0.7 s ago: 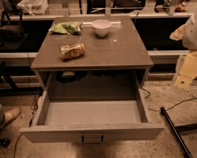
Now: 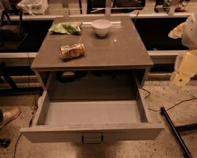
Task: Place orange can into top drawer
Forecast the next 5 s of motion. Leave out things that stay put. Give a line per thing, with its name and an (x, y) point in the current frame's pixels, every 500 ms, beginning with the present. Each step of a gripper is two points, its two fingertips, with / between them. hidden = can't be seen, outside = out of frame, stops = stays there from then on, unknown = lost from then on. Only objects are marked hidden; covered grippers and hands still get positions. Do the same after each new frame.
robot gripper with yellow fingers: (174, 88)/(176, 70) (147, 77)/(148, 60) (120, 66)/(121, 50) (100, 58)/(101, 43) (95, 59)/(95, 44) (90, 59)/(90, 45) (85, 60)/(84, 45) (80, 61)/(79, 46) (76, 61)/(75, 46) (72, 59)/(71, 47) (71, 58)/(71, 49)

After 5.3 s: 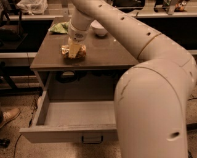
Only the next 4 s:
orange can: (74, 52) (82, 56) (91, 67) (94, 83) (97, 89) (100, 92) (101, 96) (100, 97) (101, 98)
robot gripper with yellow fingers: (72, 58)/(71, 49) (79, 63)/(79, 54) (87, 74)/(88, 64) (89, 90)/(90, 80) (91, 95)/(92, 86) (93, 97)/(94, 88) (95, 100)/(95, 92) (93, 100)/(94, 93) (93, 102)/(94, 94)

